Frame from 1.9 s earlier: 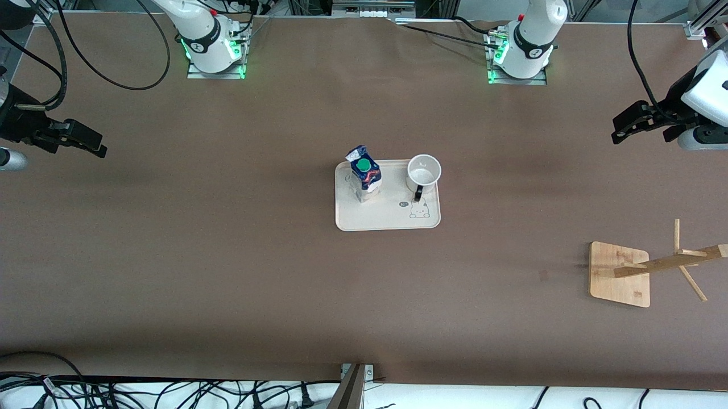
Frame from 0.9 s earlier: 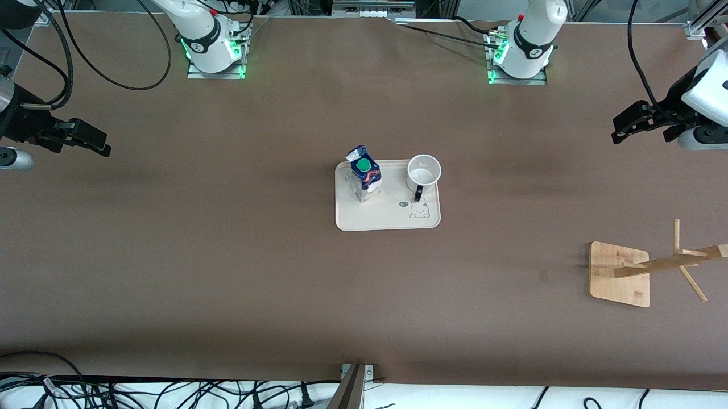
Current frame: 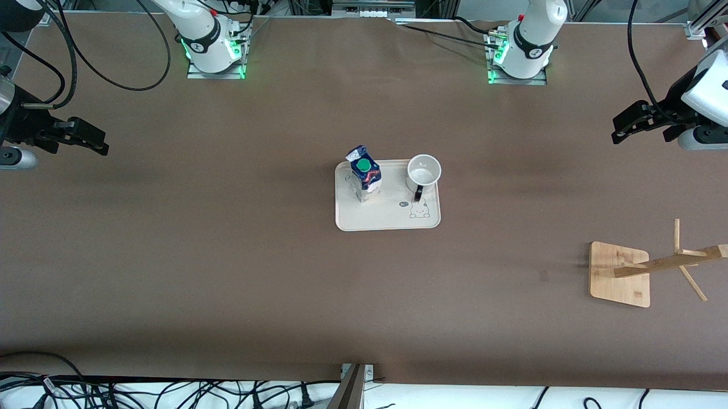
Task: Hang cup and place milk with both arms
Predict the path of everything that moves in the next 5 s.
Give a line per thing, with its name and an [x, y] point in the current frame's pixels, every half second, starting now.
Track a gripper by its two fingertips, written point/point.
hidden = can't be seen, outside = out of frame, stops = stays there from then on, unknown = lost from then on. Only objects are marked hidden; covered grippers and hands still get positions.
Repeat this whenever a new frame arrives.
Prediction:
robot's left gripper: [616, 139]/[664, 137] [608, 138]/[656, 137] [608, 136]/[655, 135] stops
robot's right gripper: [58, 149]/[105, 151] [75, 148]/[121, 148] [142, 145]/[186, 146] [191, 146]/[231, 148] [253, 140]/[292, 145] [268, 141]/[307, 146] [302, 144]/[337, 148] [325, 143]/[359, 149] [328, 144]/[363, 142] [334, 147]/[368, 141] [343, 149]/[375, 138]

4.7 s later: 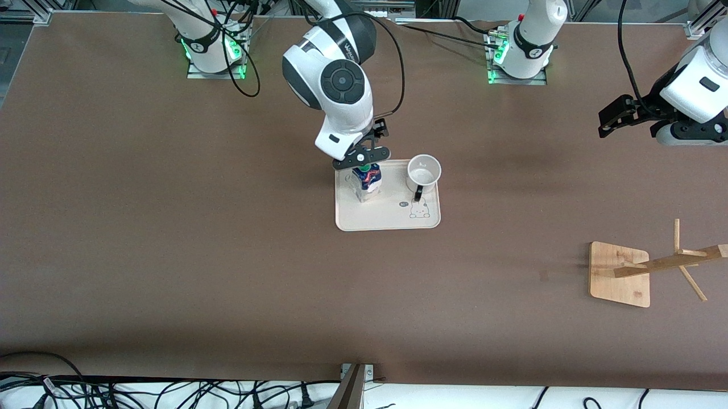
blue and white milk carton: [364, 174] [364, 174] [364, 174] [364, 174] [364, 174] [364, 174] [364, 174] [364, 175] [363, 170] [361, 165] [344, 166]
robot's right gripper: [340, 148]/[373, 140] [342, 151]/[374, 139] [338, 162]/[368, 149] [339, 166]/[370, 152] [345, 170]/[375, 156] [347, 172]/[376, 158] [357, 170]/[367, 165] [358, 171]/[366, 166] [355, 168]/[364, 162] [353, 156]/[363, 150] [334, 156]/[345, 150]

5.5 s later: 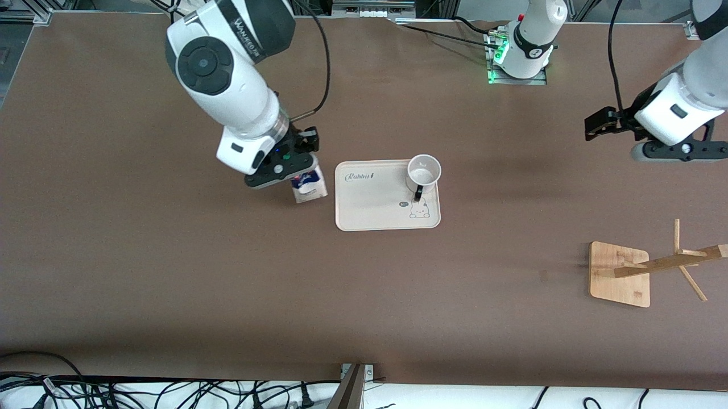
blue and white milk carton: [304, 176] [256, 184] [213, 178] [178, 163] [173, 165] [182, 179] [190, 187] stops
white smiley mug with black handle: [423, 175] [423, 175] hidden hidden [423, 175] [423, 175] [434, 191] [497, 215] [576, 228] [631, 230] [652, 222]
robot's left gripper: [589, 135]/[635, 136] [515, 152]/[557, 156] [429, 178]/[465, 178] [399, 184]/[431, 182] [394, 178]/[424, 173] [400, 175]/[416, 172] [406, 184]/[408, 183] [489, 218]/[491, 217] [563, 227]/[566, 226] [620, 227]/[623, 227] [640, 221]/[642, 220]
robot's right gripper: [294, 162]/[306, 158] [244, 175]/[256, 174] [197, 172]/[210, 172] [160, 150]/[173, 148] [158, 157]/[171, 155] [170, 173]/[181, 171] [185, 184]/[195, 183] [180, 185]/[191, 183] [169, 185]/[194, 182] [146, 174]/[181, 170] [113, 156]/[153, 151]

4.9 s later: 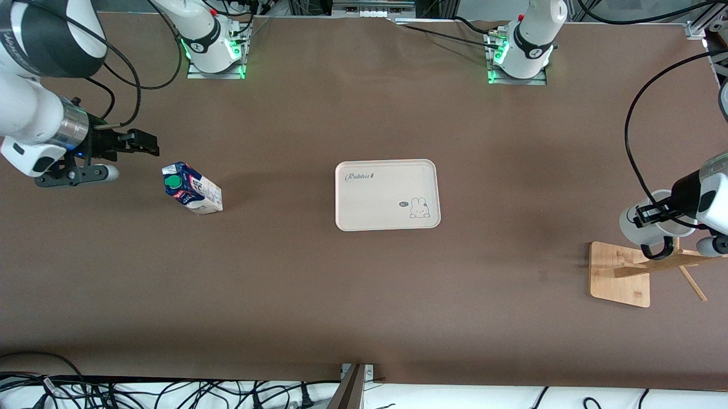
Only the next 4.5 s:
white smiley mug with black handle: [651, 223] [660, 219] [668, 225] [672, 249] [677, 274] [671, 266] [667, 258] stops
robot's left gripper: [637, 223]/[640, 222] [648, 219]/[650, 219] [654, 223]/[657, 223] [673, 224]/[676, 223] [655, 224]/[683, 221] [606, 184]/[649, 183] [611, 189]/[656, 188] [609, 153]/[656, 153] stops
robot's right gripper: [118, 158]/[157, 153] [109, 157]/[150, 152] [95, 163]/[139, 158] [50, 157]/[96, 156] [53, 147]/[99, 145] stops

